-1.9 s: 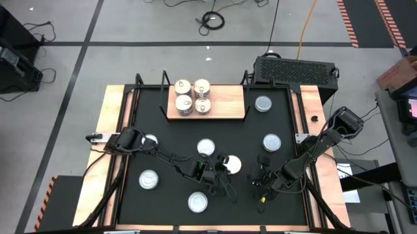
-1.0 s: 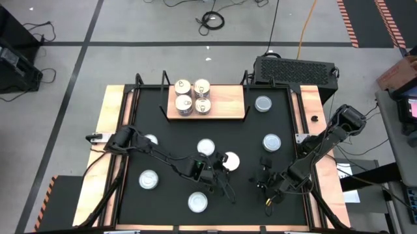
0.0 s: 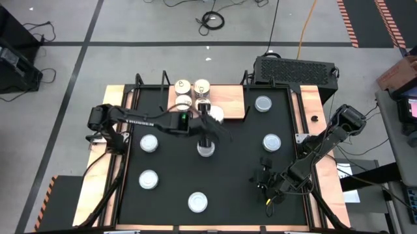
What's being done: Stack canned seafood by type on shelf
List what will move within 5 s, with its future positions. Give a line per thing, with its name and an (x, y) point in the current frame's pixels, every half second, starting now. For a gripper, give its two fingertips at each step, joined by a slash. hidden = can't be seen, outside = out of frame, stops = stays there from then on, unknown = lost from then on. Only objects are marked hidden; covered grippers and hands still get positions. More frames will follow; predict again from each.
gold-lidded seafood can: (214, 116) (206, 106) (203, 104) stops
left gripper: (214, 108)/(214, 125) (205, 97)/(207, 115) (202, 96)/(204, 114) (201, 95)/(203, 115) (200, 101)/(201, 125) (197, 121)/(196, 144) (195, 140)/(191, 163) (177, 139)/(171, 161) (159, 134)/(152, 155) (156, 136)/(147, 155) (154, 135)/(145, 154)
right gripper: (249, 180)/(252, 173) (249, 180)/(252, 173) (249, 180)/(252, 173) (249, 180)/(252, 173) (248, 180)/(250, 174) (244, 181)/(246, 176) (241, 182)/(241, 179) (236, 180)/(235, 178) (231, 178)/(230, 176) stops

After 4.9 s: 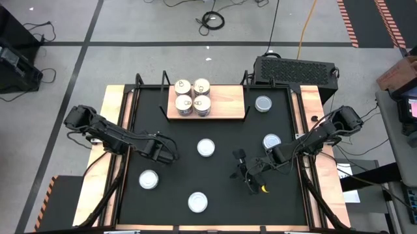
silver tuna can: hidden hidden (149, 143) (149, 143) (153, 144) (170, 147) (199, 141) (218, 121) (223, 105) hidden hidden
left gripper: (154, 135)/(145, 154) (154, 135)/(145, 153) (153, 136)/(145, 151) (153, 135)/(146, 151) (157, 137)/(149, 152) (174, 140)/(166, 154) (202, 134)/(196, 149) (219, 114)/(217, 130) (222, 98)/(223, 114) (222, 89)/(224, 105) (222, 87)/(222, 103)
right gripper: (230, 177)/(229, 175) (230, 178)/(229, 176) (230, 178)/(229, 176) (230, 178)/(229, 176) (230, 178)/(229, 176) (232, 177)/(231, 176) (238, 173)/(237, 171) (248, 162)/(247, 161) (247, 156)/(247, 154) (243, 151)/(243, 149) (242, 150)/(242, 148)

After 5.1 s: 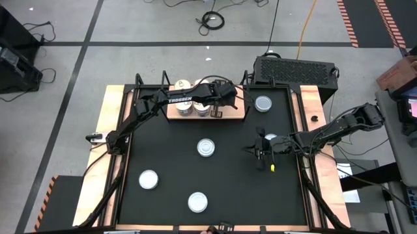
left gripper: (222, 86)/(222, 103) (223, 86)/(223, 103) (227, 88)/(225, 104) (225, 85)/(224, 104) (225, 86)/(223, 107) (221, 99)/(218, 121) (217, 112)/(214, 134) (211, 125)/(208, 147) (206, 138)/(203, 160) (199, 140)/(196, 162) (200, 139)/(195, 160)
right gripper: (242, 150)/(242, 148) (242, 150)/(242, 148) (242, 150)/(242, 148) (242, 150)/(242, 148) (243, 151)/(243, 149) (245, 157)/(245, 155) (247, 163)/(247, 161) (246, 166)/(246, 163) (243, 167)/(244, 164) (231, 158)/(231, 156) (222, 152)/(223, 150)

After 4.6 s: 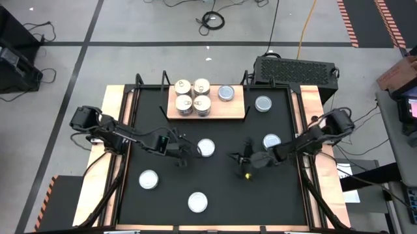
silver can with green label: (206, 148) (206, 148) (205, 148) (202, 147) (200, 147) (199, 152) (197, 153) (196, 153) (199, 152) stops
left gripper: (197, 140)/(194, 161) (200, 139)/(195, 159) (203, 138)/(197, 157) (204, 139)/(197, 156) (203, 139)/(197, 155) (201, 142)/(195, 157) (193, 140)/(187, 156) (186, 138)/(182, 157) (199, 143)/(196, 158) stops
right gripper: (227, 155)/(228, 153) (221, 151)/(222, 149) (215, 147)/(216, 144) (210, 144)/(211, 142) (207, 142)/(208, 140) (204, 150)/(204, 148) (205, 153)/(205, 151) stops

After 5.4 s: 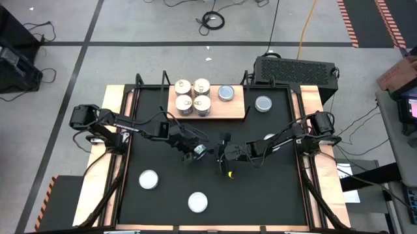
silver can with green label: (199, 152) (199, 154) (200, 151) (210, 140) (225, 122) (227, 113) (225, 108) stops
left gripper: (202, 143)/(194, 157) (202, 146)/(195, 158) (202, 143)/(197, 159) (208, 131)/(207, 149) (223, 114)/(222, 131) (226, 105)/(226, 121) (225, 100)/(224, 116) (225, 99)/(224, 116) (224, 98)/(224, 115) stops
right gripper: (207, 152)/(207, 150) (208, 152)/(208, 150) (225, 145)/(225, 143) (244, 143)/(245, 141) (247, 140)/(248, 138) (247, 137)/(248, 135) (247, 131)/(248, 129) stops

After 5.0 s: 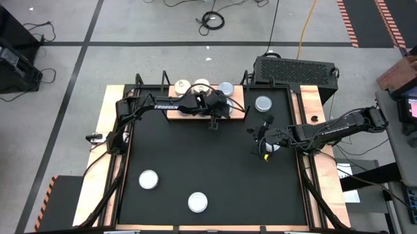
left gripper: (224, 96)/(223, 118) (216, 102)/(214, 125) (201, 140)/(196, 161) (184, 167)/(172, 185) (162, 168)/(146, 181) (157, 167)/(140, 178) (159, 172)/(141, 182) (159, 174)/(141, 183) stops
right gripper: (246, 131)/(247, 129) (245, 136)/(246, 134) (243, 147)/(243, 145) (240, 159)/(240, 157) (237, 166)/(237, 164) (235, 168)/(235, 165) (235, 168)/(235, 165) (235, 168)/(235, 165) (235, 168)/(235, 165) (233, 167)/(233, 164) (231, 166)/(231, 163)

